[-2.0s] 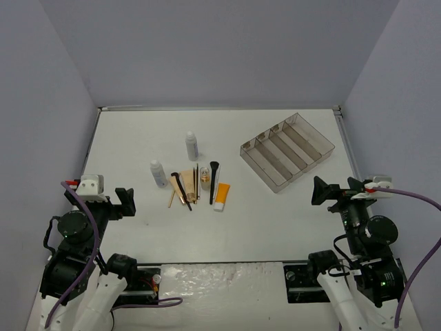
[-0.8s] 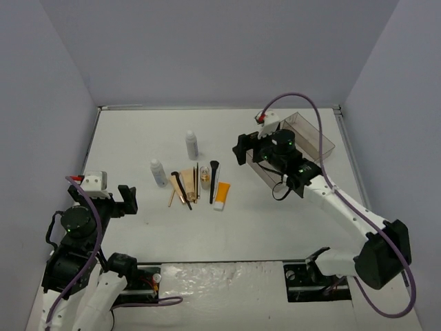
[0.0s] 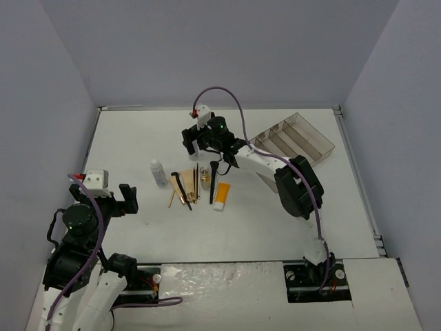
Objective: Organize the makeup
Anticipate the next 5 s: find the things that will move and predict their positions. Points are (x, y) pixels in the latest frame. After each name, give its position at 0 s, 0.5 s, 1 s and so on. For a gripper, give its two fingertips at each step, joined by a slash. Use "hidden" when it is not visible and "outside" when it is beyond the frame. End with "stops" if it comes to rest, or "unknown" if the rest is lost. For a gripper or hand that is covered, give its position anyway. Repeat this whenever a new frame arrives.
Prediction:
white spray bottle: (192, 146) (191, 146) (193, 145) (217, 125) (268, 104) (294, 113) (301, 116) (300, 119) stops
robot's right gripper: (184, 144)/(201, 131) (183, 141)/(194, 133) (184, 140)/(191, 135) (204, 115)/(213, 111) (294, 90)/(305, 90) (300, 101)/(309, 102) (302, 105)/(311, 107) (298, 110)/(307, 111) (289, 107)/(312, 108) (226, 116)/(250, 105) (167, 177)/(182, 157)

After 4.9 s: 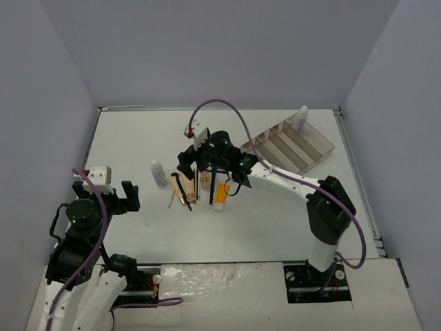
white spray bottle: (158, 174) (158, 174) (158, 174) hidden hidden (319, 129) (312, 128) hidden hidden hidden (308, 128)
robot's right gripper: (179, 166)/(196, 148) (154, 176)/(167, 157) (151, 177)/(159, 165) (156, 169)/(162, 161) (255, 97)/(267, 95) (322, 117)/(333, 120) (316, 117)/(326, 120) (308, 127)/(318, 129) (305, 125)/(315, 126) (298, 124)/(317, 125) (296, 113)/(322, 116)

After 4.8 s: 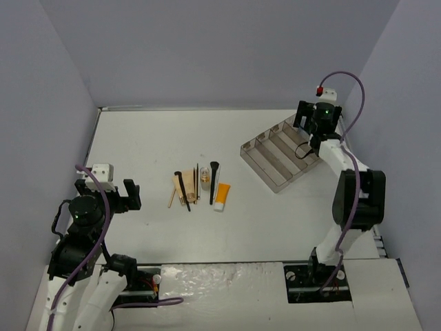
robot's right gripper: (299, 118)/(324, 122) (236, 142)/(260, 133) (200, 187)/(216, 171) (198, 186)/(211, 173) (200, 180)/(206, 174) (214, 159)/(221, 153) (314, 129)/(323, 131) (324, 134)/(332, 138) (319, 139)/(327, 142) (313, 139)/(330, 144) (311, 120)/(335, 128)

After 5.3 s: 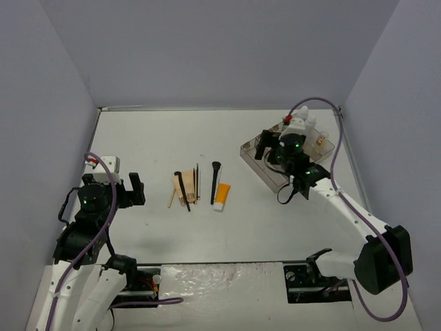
orange tube with white cap: (221, 197) (221, 197) (221, 197) (221, 197) hidden hidden (273, 143) hidden hidden hidden (293, 144)
robot's left gripper: (113, 184)/(142, 183) (125, 156)/(153, 154) (126, 160)/(152, 156) stops
robot's right gripper: (258, 146)/(283, 149) (214, 190)/(236, 188) (214, 192)/(235, 191) (222, 198)/(241, 196) (225, 200)/(240, 196) (231, 197)/(238, 194) (268, 148)/(275, 146) (287, 134)/(293, 131) (293, 138)/(298, 135) (288, 141)/(302, 133) (258, 132)/(277, 126)

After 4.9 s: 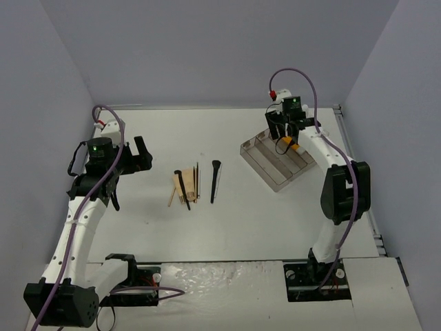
wide beige tube: (189, 185) (189, 185) (189, 185) (189, 185) hidden hidden (225, 137) (264, 131) (287, 136) (288, 143) (290, 146)
robot's right gripper: (275, 134)/(293, 127) (197, 174)/(214, 167) (185, 188)/(197, 184) (185, 191)/(196, 187) (188, 191)/(196, 187) (189, 191)/(195, 188) (194, 175)/(201, 172) (270, 134)/(276, 130) (294, 135)/(299, 131) (296, 143)/(301, 139) (293, 147)/(302, 139)

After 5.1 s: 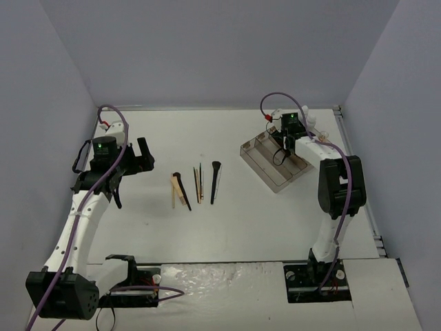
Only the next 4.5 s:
slim beige tube with gold cap: (179, 190) (179, 190) (179, 190) hidden hidden hidden hidden hidden (285, 143) (287, 148)
robot's right gripper: (291, 146)/(303, 137) (249, 137)/(265, 126) (187, 188)/(196, 182) (176, 195)/(183, 190) (176, 198)/(182, 194) (178, 197)/(182, 194) (230, 145)/(235, 143) (292, 134)/(296, 132) (296, 145)/(299, 142) (285, 144)/(300, 134)

